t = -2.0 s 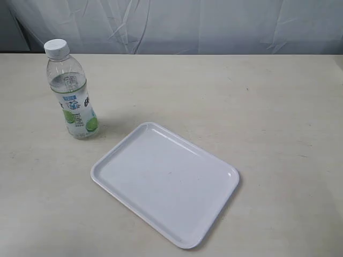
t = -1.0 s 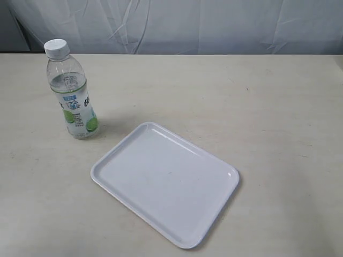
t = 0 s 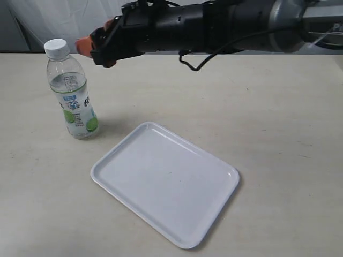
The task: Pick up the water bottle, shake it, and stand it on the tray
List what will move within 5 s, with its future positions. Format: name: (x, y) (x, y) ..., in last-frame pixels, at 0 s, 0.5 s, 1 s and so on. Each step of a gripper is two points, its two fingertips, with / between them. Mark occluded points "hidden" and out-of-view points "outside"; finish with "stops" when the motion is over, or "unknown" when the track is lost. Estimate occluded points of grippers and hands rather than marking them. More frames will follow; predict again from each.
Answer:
clear water bottle with white cap: (72, 92) (72, 92) (71, 91) (69, 91) (62, 74) (53, 52) (59, 40) (128, 57) (174, 83) (178, 119) (172, 58)
robot's right gripper: (79, 48)/(108, 29) (54, 61)/(84, 38) (43, 76)/(71, 52) (41, 80)/(70, 58) (47, 95)/(74, 73) (49, 85)/(75, 71) (17, 24)/(50, 2) (121, 103)/(152, 82) (134, 56)/(173, 37) (149, 134)/(181, 110) (139, 62)/(180, 31)

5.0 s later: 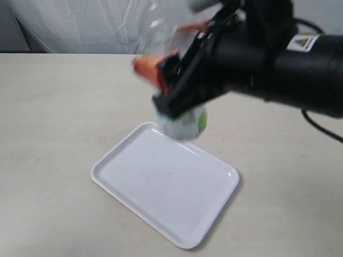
clear water bottle with white cap: (172, 58) (192, 61) (195, 62) (177, 85) (164, 100) (154, 113) (146, 105) (141, 65) (143, 72) (150, 111) (151, 135)
robot's right gripper: (139, 62)/(180, 31) (148, 128)/(176, 89) (98, 129)/(136, 88) (154, 75)/(192, 59) (177, 47)/(216, 34) (153, 82)/(189, 58) (134, 95)/(170, 70) (117, 93)/(158, 71) (118, 49)/(163, 27) (131, 106)/(167, 96) (127, 129)/(161, 117)

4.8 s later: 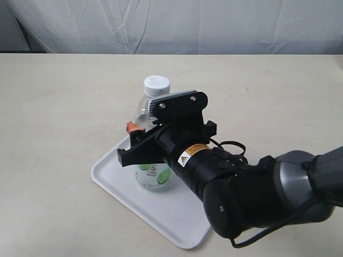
clear water bottle with white cap: (154, 134) (148, 137) (145, 140) stops
robot's right gripper: (131, 127)/(165, 116) (123, 132)/(157, 118) (119, 138)/(158, 120) (115, 121)/(157, 103) (111, 98)/(157, 79) (156, 53)/(195, 35) (255, 58)/(255, 58) (261, 58)/(261, 58) (318, 33)/(319, 33) outside outside

